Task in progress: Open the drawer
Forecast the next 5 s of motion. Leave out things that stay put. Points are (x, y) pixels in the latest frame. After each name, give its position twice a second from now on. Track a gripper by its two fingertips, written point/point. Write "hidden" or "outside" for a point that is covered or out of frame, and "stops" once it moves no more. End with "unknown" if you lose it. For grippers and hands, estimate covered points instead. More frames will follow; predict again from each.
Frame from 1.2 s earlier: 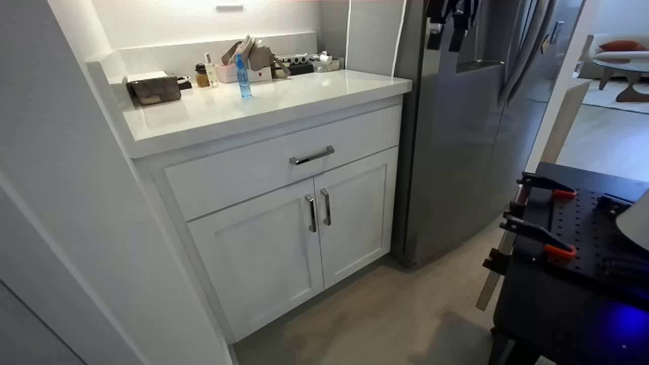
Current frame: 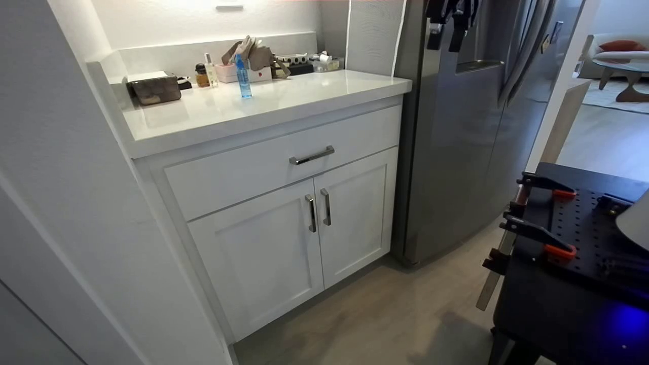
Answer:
gripper: (452, 52)/(433, 50) (420, 46)/(389, 36) (369, 68)/(332, 51) (352, 110)/(318, 91) (350, 145)/(320, 127) (361, 157)/(334, 140) (356, 154)/(332, 137) (339, 153)/(318, 136) (330, 162)/(309, 146) (330, 173)/(310, 156) (331, 172)/(311, 155)

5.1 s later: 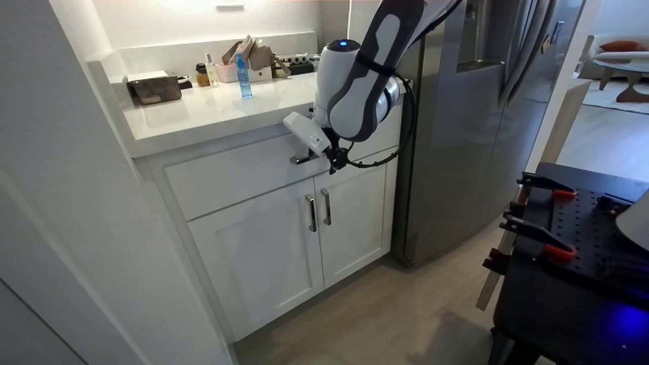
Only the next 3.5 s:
gripper: (332, 171)/(313, 154) (340, 167)/(325, 153) (332, 157)/(327, 153) (330, 156)/(327, 153) (330, 156)/(327, 153) (331, 157)/(327, 154) (335, 159)/(332, 156) (347, 167)/(344, 164)

